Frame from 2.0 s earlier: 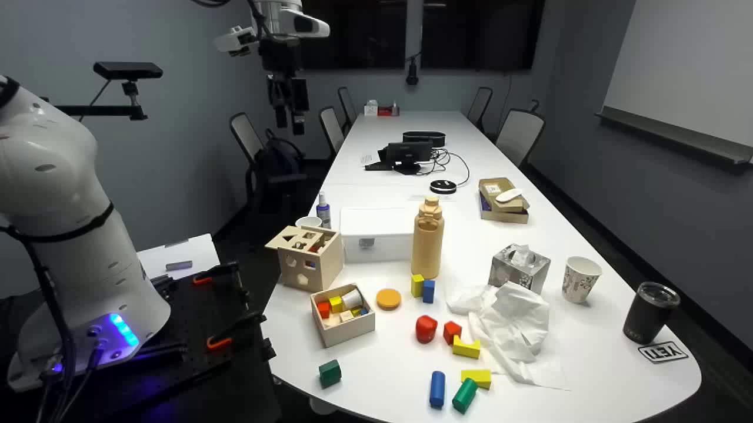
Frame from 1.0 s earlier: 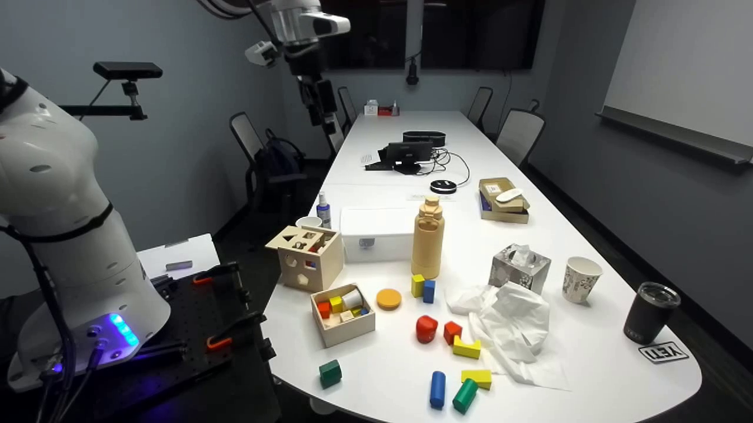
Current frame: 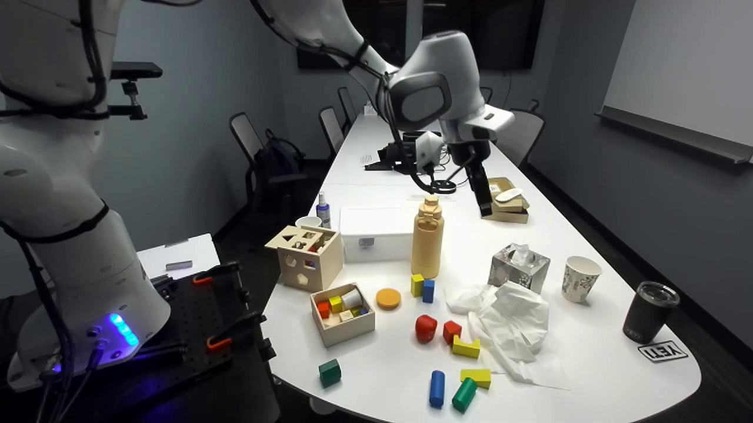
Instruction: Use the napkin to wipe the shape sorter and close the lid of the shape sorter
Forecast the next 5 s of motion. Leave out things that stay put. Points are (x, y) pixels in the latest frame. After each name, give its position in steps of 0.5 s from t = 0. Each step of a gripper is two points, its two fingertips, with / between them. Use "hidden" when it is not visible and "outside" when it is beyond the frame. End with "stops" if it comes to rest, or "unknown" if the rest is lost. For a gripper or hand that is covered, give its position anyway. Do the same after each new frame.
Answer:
white paper napkin: (516, 318) (516, 318) (516, 318) (521, 325) (525, 320) (541, 277) (502, 238) (469, 216) (422, 197) (389, 194) (361, 198)
gripper: (488, 214)/(480, 193) (520, 268)/(510, 244) (521, 310)/(512, 284) (521, 315)/(516, 302) (525, 303)/(525, 302) (537, 260)/(537, 260) (496, 223)/(495, 223) (466, 201)/(466, 201) (426, 181)/(426, 181) (377, 174)/(377, 173) (374, 176)/(373, 176)

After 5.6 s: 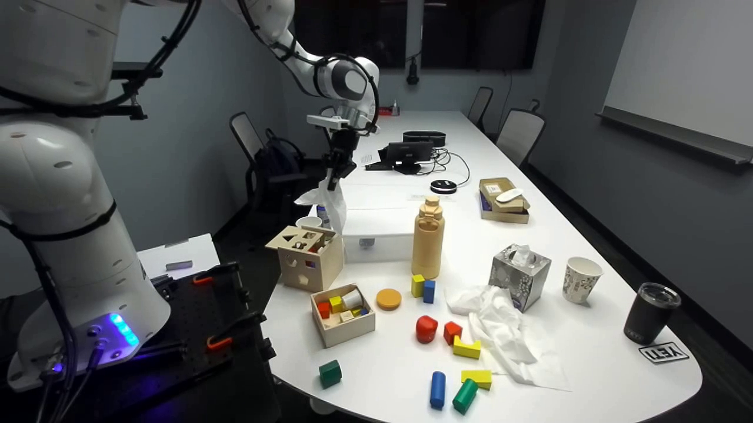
white paper napkin: (328, 203) (302, 230) (304, 233) (307, 236) (310, 237) (306, 236) (308, 237) (305, 238) (310, 234) (320, 222) (331, 209)
gripper: (331, 190)/(330, 190) (301, 221)/(301, 221) (299, 244)/(298, 244) (310, 239)/(309, 239) (308, 241)/(307, 241) (305, 236)/(305, 236) (310, 235)/(310, 235) (298, 240)/(298, 240) (306, 235)/(305, 235) (305, 233)/(304, 232) (318, 198)/(318, 198)

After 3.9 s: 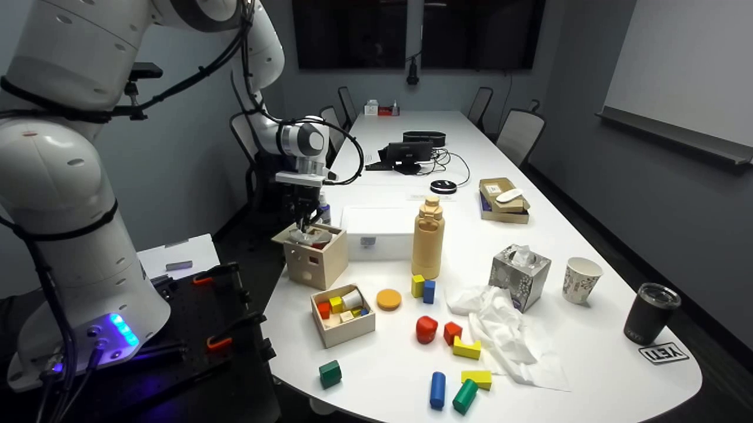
white paper napkin: (307, 237) (318, 225) (328, 213) (362, 211) (441, 229) (478, 277) (482, 309) stops
gripper: (303, 236)/(302, 236) (306, 235)/(306, 235) (312, 207)/(311, 207) (357, 189)/(356, 189) (440, 208)/(440, 208) (484, 241)/(480, 238) (482, 218)/(467, 210) (409, 187)/(390, 180) (333, 196)/(312, 189) (261, 212)/(236, 207) (263, 213)/(233, 216)

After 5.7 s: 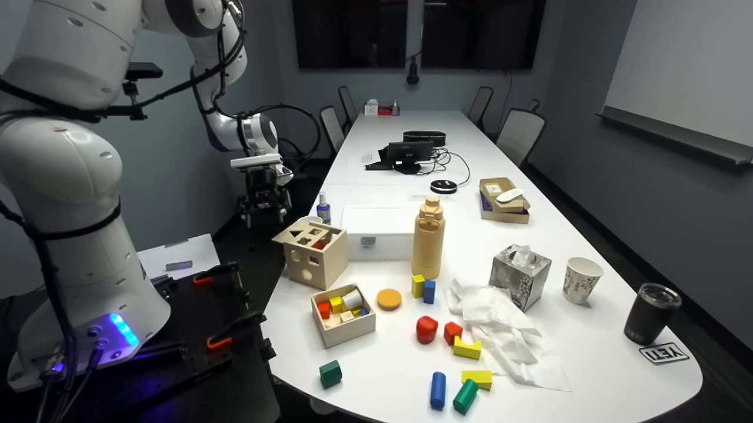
wooden lid with shape cutouts: (300, 235) (300, 235) (300, 234) (301, 233) (301, 233) (302, 233) (304, 234) (308, 235) (311, 236) stops
gripper: (280, 223)/(249, 227) (291, 229)/(263, 232) (295, 230)/(269, 232) (297, 227)/(270, 229) (301, 227)/(274, 230) (301, 226)/(275, 228) (309, 226)/(284, 233) (312, 223)/(288, 234) (316, 224)/(293, 234) (321, 224)/(298, 234) (315, 220)/(291, 228)

